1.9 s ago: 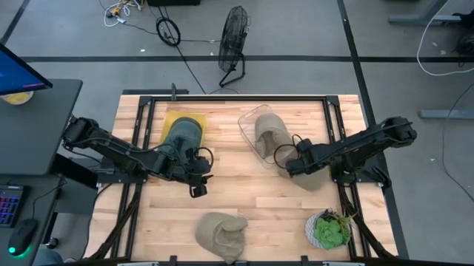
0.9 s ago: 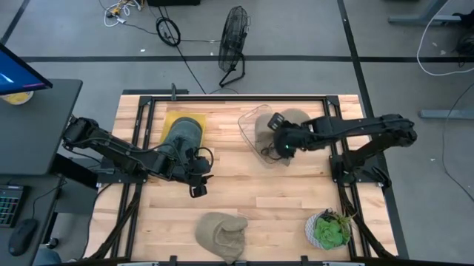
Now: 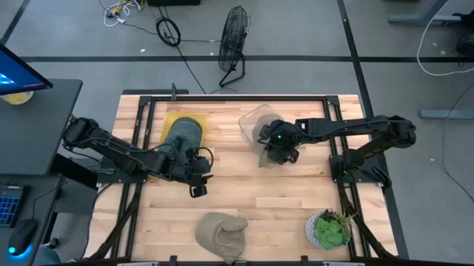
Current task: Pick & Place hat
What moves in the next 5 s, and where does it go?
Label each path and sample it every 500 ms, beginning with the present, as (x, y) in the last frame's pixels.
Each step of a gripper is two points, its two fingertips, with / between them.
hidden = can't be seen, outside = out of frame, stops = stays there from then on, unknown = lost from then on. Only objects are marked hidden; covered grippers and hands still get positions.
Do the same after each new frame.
clear plastic container: (268, 136) (273, 133) (273, 134) (273, 134) (273, 134) (273, 134) (274, 132) (275, 131) stops
robot's right gripper: (267, 149)/(266, 148) (267, 145)/(266, 142) (264, 142)/(265, 136) (262, 149)/(265, 145) (268, 144)/(272, 139) (272, 145)/(275, 142) (276, 148)/(276, 148) (280, 142)/(280, 142) (279, 126)/(279, 126) (278, 131)/(278, 131) (255, 143)/(255, 143)

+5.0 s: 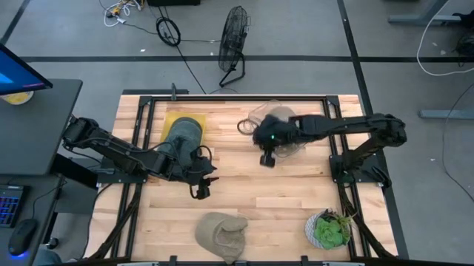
tan baseball cap: (221, 236) (221, 236) (221, 236) (221, 236) (221, 236) (221, 236) (222, 231) (237, 189) (264, 146) (281, 128) (277, 133)
robot's left gripper: (216, 169)/(218, 178) (216, 171)/(218, 179) (214, 201)/(213, 211) (214, 191)/(216, 201) (215, 187)/(217, 196) (215, 187)/(216, 196) (215, 186)/(215, 196) (215, 185)/(216, 194) (216, 178)/(218, 188) (218, 169)/(220, 177) (218, 162)/(221, 171)
robot's right gripper: (255, 143)/(255, 143) (239, 191)/(237, 184) (240, 212)/(234, 202) (238, 209)/(232, 199) (236, 222)/(229, 214) (232, 231)/(226, 223) (229, 218)/(228, 217) (238, 187)/(238, 187) (280, 123)/(281, 123) (286, 127)/(287, 126) (284, 131)/(285, 130)

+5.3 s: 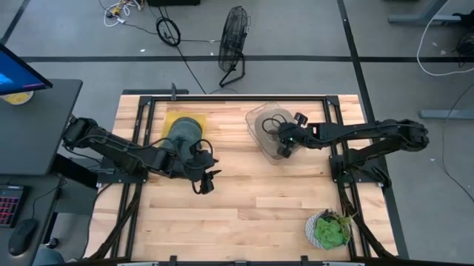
tan baseball cap: (277, 133) (277, 133) (277, 133) (277, 133) (278, 133) (278, 132) (278, 132) (278, 132) (276, 133) (273, 134) (268, 139)
robot's right gripper: (280, 135)/(282, 130) (279, 142)/(282, 138) (278, 145)/(280, 141) (274, 139)/(277, 135) (285, 130)/(288, 126) (282, 134)/(285, 130) (287, 123)/(293, 114) (294, 136)/(302, 130) (293, 132)/(296, 128) (293, 131)/(294, 129) (284, 136)/(285, 134)

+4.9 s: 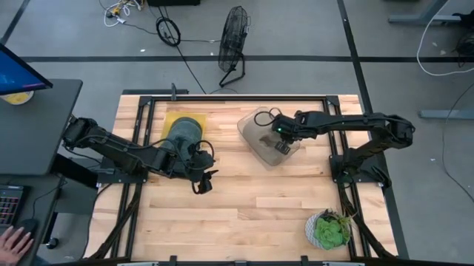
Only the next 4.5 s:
robot's left gripper: (215, 162)/(218, 170) (215, 162)/(217, 170) (214, 159)/(217, 167) (196, 142)/(199, 151) (183, 143)/(186, 151) (184, 147)/(185, 155) (183, 154)/(183, 164) stops
robot's right gripper: (284, 134)/(285, 133) (285, 140)/(286, 138) (288, 142)/(292, 134) (278, 137)/(282, 126) (284, 144)/(285, 133) (290, 147)/(291, 137) (291, 151)/(292, 142) stops

